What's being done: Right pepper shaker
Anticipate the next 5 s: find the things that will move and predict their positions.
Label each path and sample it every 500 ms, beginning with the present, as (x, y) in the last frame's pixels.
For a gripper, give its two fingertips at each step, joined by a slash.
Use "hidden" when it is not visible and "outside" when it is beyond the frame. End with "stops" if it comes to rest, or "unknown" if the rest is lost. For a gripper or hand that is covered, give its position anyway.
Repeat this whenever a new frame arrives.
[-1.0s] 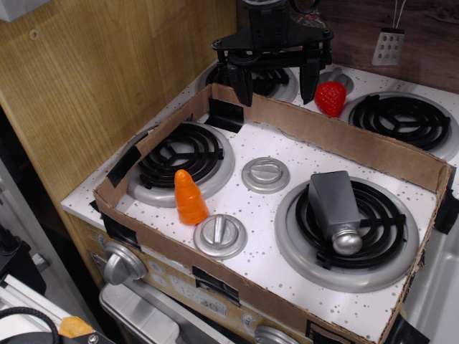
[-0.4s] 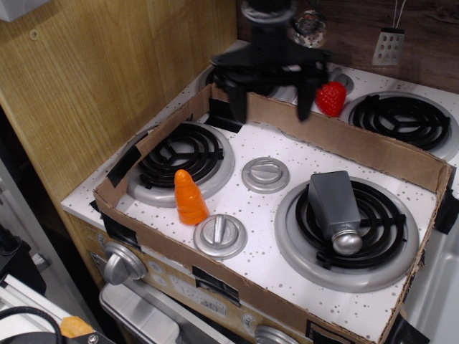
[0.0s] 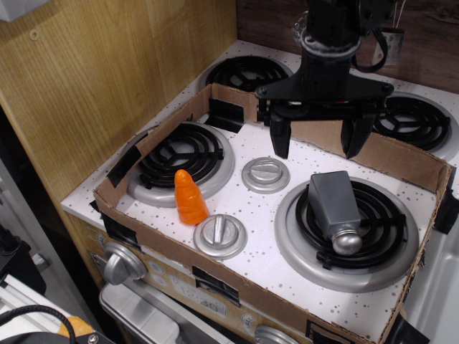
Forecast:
gray pepper shaker with silver cap: (335, 210) (335, 210) (335, 210) (335, 210) (335, 210) (335, 210) (336, 211) (333, 177) (334, 183) (330, 197) (334, 206)
black robot gripper: (283, 158)/(349, 158) (277, 212)/(343, 205) (295, 218)/(363, 211) (309, 211)/(374, 207) (302, 219)/(366, 215) (314, 226)/(364, 221) (316, 226)/(363, 216) (316, 195)/(363, 178) (320, 191)/(363, 173) (314, 206)/(354, 184) (318, 216)/(356, 191)

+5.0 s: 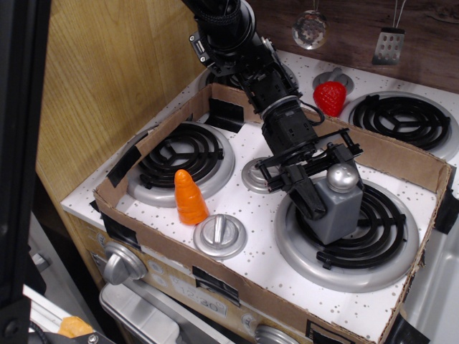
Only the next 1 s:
black robot gripper: (318, 216)/(356, 191) (311, 213)/(354, 184) (300, 202)/(347, 168)

